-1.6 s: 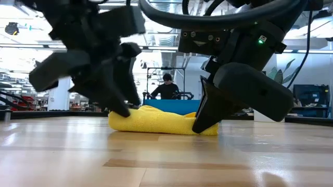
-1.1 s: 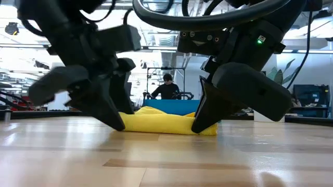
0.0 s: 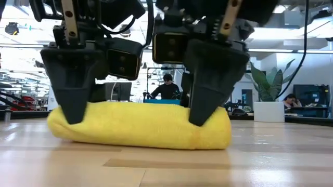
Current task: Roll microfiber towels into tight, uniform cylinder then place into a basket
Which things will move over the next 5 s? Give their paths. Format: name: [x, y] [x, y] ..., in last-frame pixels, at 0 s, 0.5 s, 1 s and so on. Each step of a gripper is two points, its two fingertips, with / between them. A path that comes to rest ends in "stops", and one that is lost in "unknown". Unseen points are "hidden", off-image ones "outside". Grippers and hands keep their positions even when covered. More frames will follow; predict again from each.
yellow microfiber towel: [139, 125] [135, 125] [130, 124] [134, 123] [137, 122] [138, 123] [143, 124] [149, 125] [151, 123] [153, 121] [155, 120]
robot's left gripper: [60, 135]/[58, 132] [58, 138]/[55, 133] [64, 142]/[52, 128] [41, 139]/[24, 130] [49, 91]/[16, 79] [92, 99]/[68, 92] [111, 115]/[99, 114] [109, 134]/[105, 133] [111, 135]/[108, 133] [116, 133]/[116, 130] [121, 130]/[122, 126]
robot's right gripper: [221, 132]/[218, 136] [190, 124]/[191, 128] [191, 126]/[191, 129] [196, 125]/[196, 128] [194, 125]/[194, 128] [193, 124]/[193, 128] [193, 122]/[194, 125] [192, 121]/[192, 125] [191, 120]/[193, 133] [226, 84]/[219, 89] [199, 65]/[189, 67]

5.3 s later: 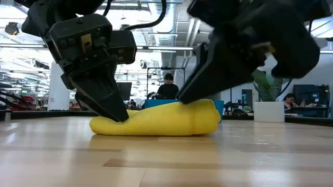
yellow microfiber towel: [156, 120] [157, 124] [153, 122] [150, 122] [149, 122] [149, 122] [149, 124] [144, 124] [138, 123] [140, 123] [147, 123]
robot's left gripper: [121, 130]/[122, 126] [123, 128]/[123, 125] [125, 105]/[121, 103] [117, 50]/[101, 54] [131, 73]/[117, 77] [131, 109]/[120, 122] [125, 132]/[120, 138] [103, 140]/[100, 138] [98, 135]/[96, 133] [103, 128]/[101, 126] [123, 126]/[122, 124]
robot's right gripper: [184, 100]/[180, 97] [187, 122]/[187, 120] [186, 136]/[186, 135] [183, 132]/[184, 131] [180, 130]/[181, 130] [179, 129]/[180, 129] [183, 131]/[183, 132] [181, 122]/[178, 126] [212, 81]/[204, 86] [213, 93]/[197, 87] [194, 101]/[182, 94]

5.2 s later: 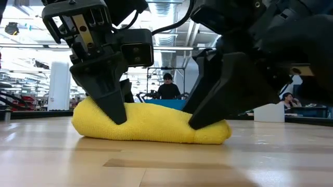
yellow microfiber towel: [150, 123] [151, 123] [149, 122] [144, 122] [139, 122] [137, 124] [141, 122] [144, 120] [144, 119] [144, 121] [142, 124]
robot's left gripper: [123, 126]/[122, 124] [124, 125]/[123, 123] [112, 122]/[111, 120] [91, 112]/[90, 108] [94, 125]/[93, 120] [87, 135]/[78, 125] [70, 130]/[58, 126] [76, 100]/[62, 100] [109, 67]/[100, 66] [108, 81]/[97, 79] [99, 113]/[91, 113]
robot's right gripper: [194, 125]/[183, 115] [198, 133]/[189, 127] [196, 132]/[195, 132] [207, 113]/[207, 117] [196, 128]/[197, 131] [195, 133]/[196, 134] [192, 133]/[193, 135] stops

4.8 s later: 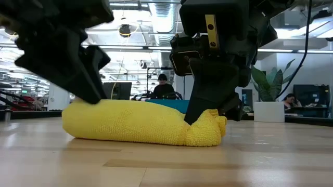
yellow microfiber towel: [144, 122] [141, 125] [143, 122] [144, 125] [142, 123] [141, 122] [140, 122] [142, 123] [149, 124] [153, 121] [153, 121]
robot's left gripper: [107, 101]/[98, 101] [89, 125]/[81, 124] [118, 71]/[111, 66] [118, 127]/[111, 127] [105, 141]/[100, 140] [106, 141]/[102, 140] [107, 140]/[105, 139] [109, 139]/[107, 138] [121, 129]/[118, 128] [122, 56]/[115, 51] [122, 41]/[109, 38]
robot's right gripper: [192, 133]/[193, 135] [189, 131]/[190, 134] [189, 131]/[190, 133] [189, 130]/[190, 133] [183, 123]/[189, 136] [204, 66]/[198, 79] [181, 82]/[166, 75] [179, 119]/[170, 110] [193, 146]/[185, 138] [194, 146]/[191, 143] [193, 146]/[190, 142]

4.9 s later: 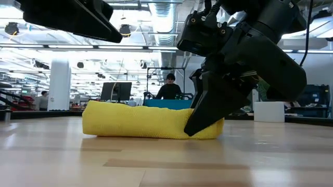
yellow microfiber towel: [153, 121] [153, 122] [152, 122] [161, 104] [170, 86] [177, 80] [184, 90] [188, 97] [185, 95] [182, 96] [183, 103]
robot's left gripper: [121, 38]/[111, 35] [128, 105]/[112, 107] [118, 127]/[109, 131] [124, 123]/[122, 124] [144, 80]/[143, 81] [159, 70]/[159, 71] [169, 90]/[169, 90] [171, 98]/[171, 99] [172, 92]/[172, 93] [166, 91]/[166, 92] [167, 104]/[167, 105]
robot's right gripper: [193, 146]/[190, 142] [193, 146]/[190, 142] [192, 145]/[189, 142] [192, 135]/[190, 132] [188, 89]/[187, 88] [187, 78]/[187, 77] [193, 86]/[193, 84] [199, 97]/[199, 96] [195, 88]/[195, 87] [193, 96]/[192, 95] [196, 103]/[195, 102]

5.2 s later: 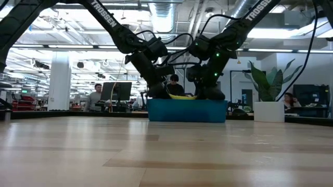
robot's left gripper: [169, 102]/[168, 103] [164, 99]/[163, 101] [156, 91]/[155, 92] [154, 87]/[154, 88] [152, 88]/[152, 89] [148, 86]/[148, 86] [139, 80]/[139, 80] [114, 56]/[114, 56] [92, 48]/[92, 48] [87, 50]/[87, 50] [89, 45]/[89, 45]
robot's right gripper: [197, 103]/[196, 102] [198, 103]/[197, 101] [197, 105]/[195, 103] [199, 106]/[194, 101] [197, 102]/[191, 96] [201, 95]/[198, 91] [208, 61]/[208, 61] [225, 52]/[225, 52] [236, 34]/[235, 34] [247, 33]/[247, 34] [254, 46]/[254, 46]

